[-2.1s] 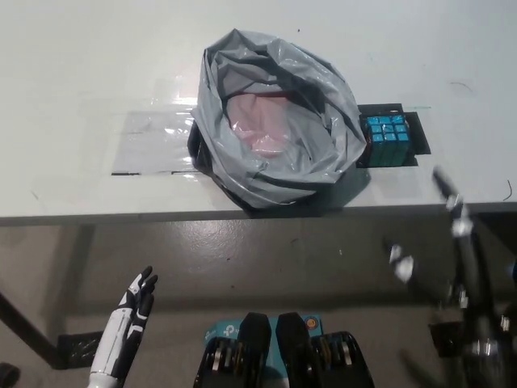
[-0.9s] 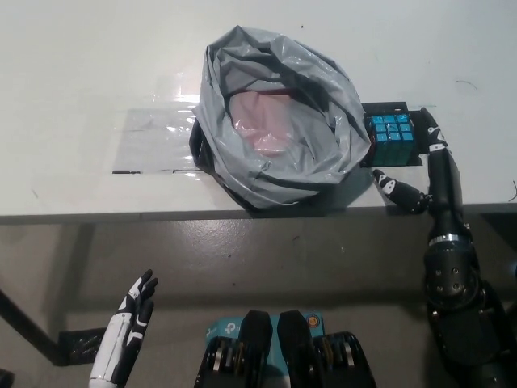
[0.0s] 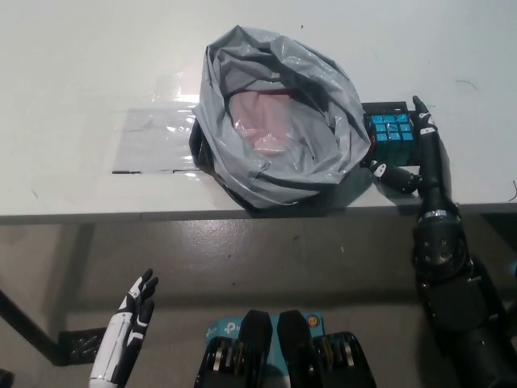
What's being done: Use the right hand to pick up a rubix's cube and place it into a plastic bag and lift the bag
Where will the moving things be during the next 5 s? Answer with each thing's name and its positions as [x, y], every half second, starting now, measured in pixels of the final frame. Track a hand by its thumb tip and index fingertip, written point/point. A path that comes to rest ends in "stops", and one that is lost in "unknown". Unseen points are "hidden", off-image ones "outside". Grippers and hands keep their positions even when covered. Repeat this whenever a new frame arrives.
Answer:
Rubik's cube: [390, 140] [390, 140] [392, 137] [400, 131] [425, 90] [412, 23] [324, 25] [275, 85] [273, 120] [281, 119] [281, 119]
right robot hand: [364, 162]/[415, 97] [362, 163]/[407, 90] [364, 158]/[406, 96] [374, 141]/[409, 99] [396, 88]/[433, 60] [377, 19]/[420, 2] [288, 28]/[323, 8] [248, 77]/[274, 20] [241, 63]/[282, 11] [260, 29]/[314, 0] [315, 58]/[362, 0]

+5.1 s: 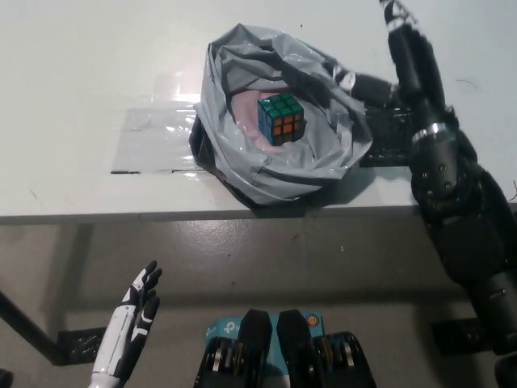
Rubik's cube: [281, 119] [282, 119] [284, 118] [308, 119] [315, 115] [295, 69] hidden hidden hidden [221, 122] [225, 121]
gray plastic bag: [279, 118] [283, 118] [291, 118] [311, 109] [325, 89] [315, 43] [303, 10] [267, 2] [221, 9] [212, 62] [253, 97]
left robot hand: [156, 297]/[154, 262] [156, 297]/[155, 262] [157, 297]/[155, 262] [157, 297]/[156, 261] [158, 293]/[156, 257] [158, 292]/[157, 255] [159, 292]/[157, 256] [160, 289]/[157, 255] [161, 285]/[159, 252] [165, 285]/[161, 251] [168, 287]/[163, 250]
right robot hand: [326, 64]/[372, 0] [322, 125]/[361, 58] [346, 130]/[373, 92] [373, 82]/[396, 64] [376, 22]/[404, 16] [370, 0]/[399, 0] [360, 0]/[389, 0] [319, 0]/[347, 0] [255, 0]/[281, 0] [230, 0]/[250, 0] [314, 26]/[333, 5]

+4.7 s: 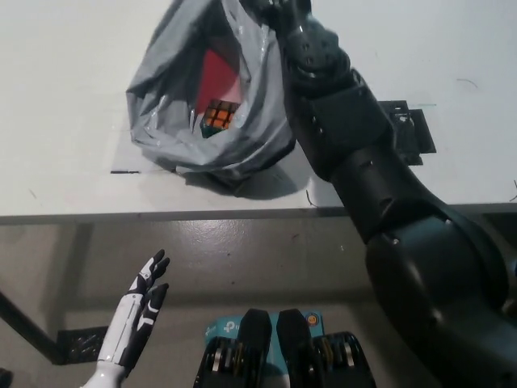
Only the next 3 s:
gray plastic bag: [213, 91] [279, 102] stops
left robot hand: [166, 285]/[162, 251] [170, 289]/[163, 250] [175, 292]/[167, 252] [172, 287]/[170, 251] [173, 271]/[172, 236] [175, 247]/[174, 213] [174, 248]/[173, 213]
right robot hand: [232, 0]/[250, 0] [369, 43]/[388, 8] [368, 7]/[401, 1] [364, 0]/[414, 0] [373, 138]/[413, 60] [388, 256]/[443, 163] [364, 288]/[418, 205]

